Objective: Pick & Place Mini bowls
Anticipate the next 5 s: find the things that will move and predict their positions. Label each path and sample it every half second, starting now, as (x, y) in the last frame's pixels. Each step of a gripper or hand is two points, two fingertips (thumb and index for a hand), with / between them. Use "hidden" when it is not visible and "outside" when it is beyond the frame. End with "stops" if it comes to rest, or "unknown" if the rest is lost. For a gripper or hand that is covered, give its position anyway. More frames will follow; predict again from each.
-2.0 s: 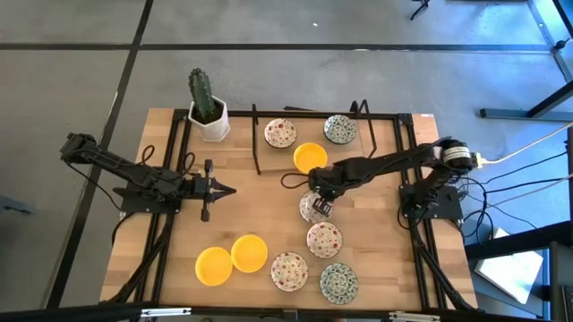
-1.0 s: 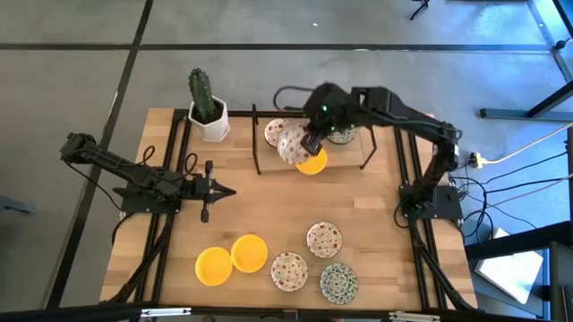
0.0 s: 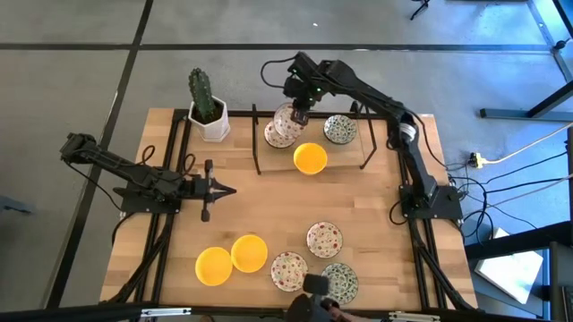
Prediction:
white bowl with red floral pattern: (289, 120) (286, 120) (284, 125) (282, 129) stops
human hand: (329, 318)/(329, 307) (328, 317)/(323, 298) (325, 315)/(318, 294) (321, 312)/(313, 290) (315, 309)/(311, 288) outside outside outside outside outside outside
robot's left gripper: (237, 191)/(237, 191) (236, 185)/(236, 185) (236, 187)/(236, 187) (236, 186)/(236, 187) (237, 187)/(237, 188) (237, 188)/(237, 188) (237, 189)/(237, 189) (237, 188)/(237, 188) (236, 185)/(236, 185) (235, 175)/(235, 175) (241, 183)/(241, 183)
robot's right gripper: (294, 107)/(295, 106) (290, 106)/(290, 105) (286, 112)/(286, 111) (284, 115)/(284, 112) (279, 112)/(280, 104) (268, 139)/(267, 138) (293, 212)/(293, 212) (313, 181)/(313, 180) (314, 189)/(314, 188) (313, 183)/(313, 182) (314, 193)/(314, 192)

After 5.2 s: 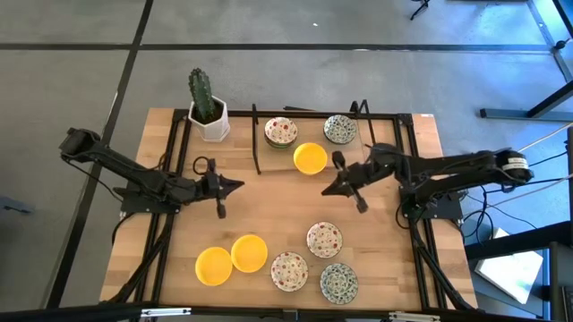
yellow bowl: (249, 253) (249, 253) (249, 253) (249, 253) (249, 252) (248, 249) (254, 240) (286, 200) (310, 160) stops
robot's left gripper: (244, 183)/(244, 183) (247, 201)/(247, 201) (244, 234)/(244, 234) (240, 235)/(241, 239) (243, 229)/(245, 241) (244, 232)/(246, 244) (249, 231)/(249, 232) (287, 181)/(287, 181) (308, 145)/(308, 145) stops
robot's right gripper: (322, 193)/(322, 193) (329, 202)/(329, 201) (330, 198)/(330, 197) (342, 198)/(342, 197) (353, 197)/(353, 196) stops

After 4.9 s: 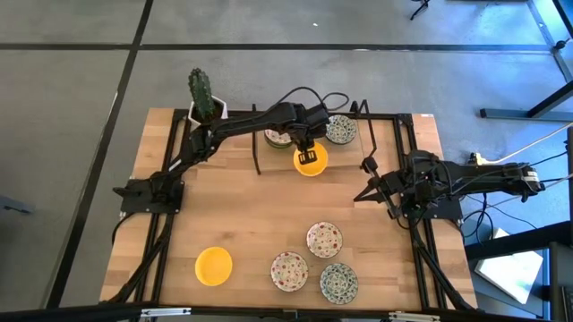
robot's left gripper: (309, 143)/(309, 145) (313, 133)/(314, 141) (273, 164)/(273, 165) (238, 174)/(238, 175) (225, 172)/(225, 172) (226, 176)/(226, 176) (229, 180)/(229, 180) stops
robot's right gripper: (355, 201)/(355, 200) (355, 200)/(355, 200) (355, 201)/(355, 200) (355, 199)/(355, 199) (355, 198)/(355, 197) (350, 199)/(350, 199) (346, 240)/(346, 240) (351, 266)/(352, 263) (347, 275)/(352, 260) (346, 278)/(349, 263) (347, 274)/(351, 258)

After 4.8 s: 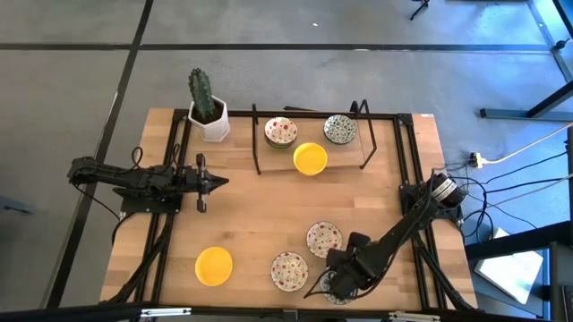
blue-green patterned bowl: (338, 284) (338, 284) (338, 284) (341, 283) (344, 260) (341, 187) (338, 137) (338, 125) (340, 121) (339, 124) (338, 127)
robot's right gripper: (345, 276)/(349, 260) (345, 275)/(350, 259) (346, 278)/(351, 263) (348, 273)/(349, 268) (351, 259)/(351, 258) (344, 167)/(344, 166) (346, 108)/(347, 107) (342, 114)/(342, 113) (346, 110)/(347, 110) (345, 113)/(346, 113) (345, 119)/(345, 118)

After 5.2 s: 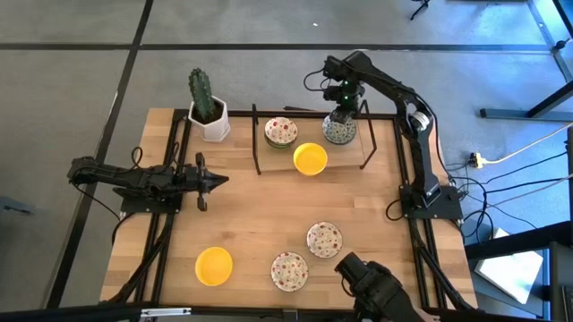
robot's right gripper: (345, 120)/(345, 119) (347, 120)/(349, 116) (346, 121)/(350, 114) (350, 113)/(355, 104) (345, 106)/(345, 106) (351, 113)/(351, 113) (349, 108)/(349, 108) (354, 113)/(354, 113) (342, 110)/(342, 110) (322, 150)/(322, 150) (337, 191)/(337, 191)

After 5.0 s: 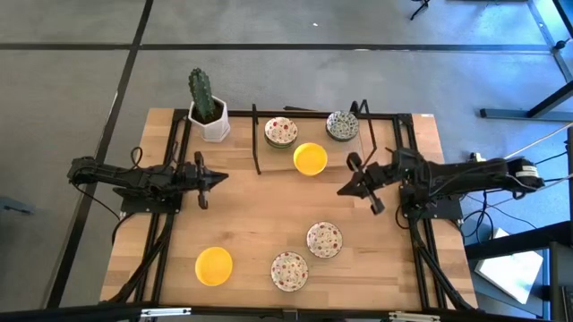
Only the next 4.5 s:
robot's left gripper: (229, 176)/(229, 176) (225, 165)/(225, 165) (227, 175)/(227, 175) (261, 211)/(261, 212) (286, 234)/(286, 238) (291, 246)/(288, 259) (286, 249)/(285, 262) (286, 247)/(286, 260) stops
robot's right gripper: (337, 191)/(337, 191) (337, 199)/(337, 199) (340, 208)/(339, 208) stops

